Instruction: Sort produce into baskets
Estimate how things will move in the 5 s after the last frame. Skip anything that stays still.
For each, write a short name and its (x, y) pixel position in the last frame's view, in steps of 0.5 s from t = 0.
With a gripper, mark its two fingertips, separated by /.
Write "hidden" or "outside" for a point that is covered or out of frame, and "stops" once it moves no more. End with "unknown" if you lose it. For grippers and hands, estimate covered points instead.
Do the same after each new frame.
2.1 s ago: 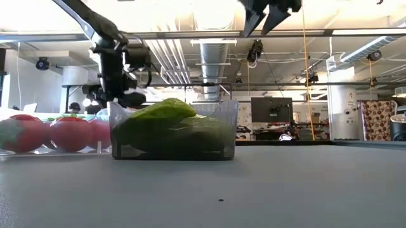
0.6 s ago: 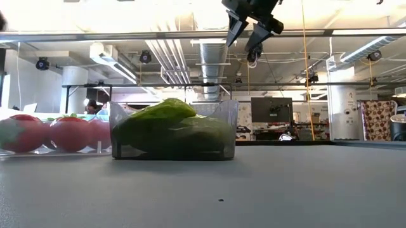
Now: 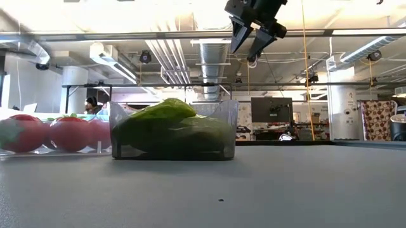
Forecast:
robot's left gripper: outside outside outside outside (97, 79)/(107, 80) (105, 118)/(116, 120) (101, 136)/(113, 138) (116, 104)/(130, 103) (145, 24)/(148, 11) (132, 22)/(133, 10) (123, 27)/(119, 9)
robot's right gripper: (232, 57)/(248, 61) (238, 60)/(254, 63) (244, 65)/(259, 66) (246, 65)/(258, 62) (246, 57)/(259, 56) (258, 55)/(270, 59) (252, 32)/(263, 43) (231, 8)/(231, 27) (264, 84)/(262, 92) (278, 42)/(272, 52) (315, 25)/(301, 46)

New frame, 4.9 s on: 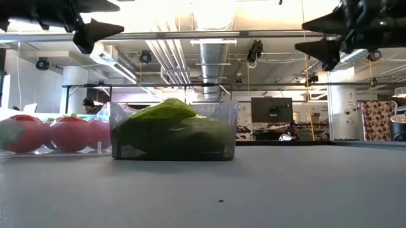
robot's left gripper: (125, 27)/(122, 10) (116, 24)/(106, 4) (110, 47)/(98, 30) (101, 56)/(86, 42) (101, 67)/(87, 53) (103, 72)/(89, 60) stops
robot's right gripper: (303, 32)/(296, 49) outside/(316, 27) (357, 12)/(330, 37) (336, 44)/(320, 61) stops

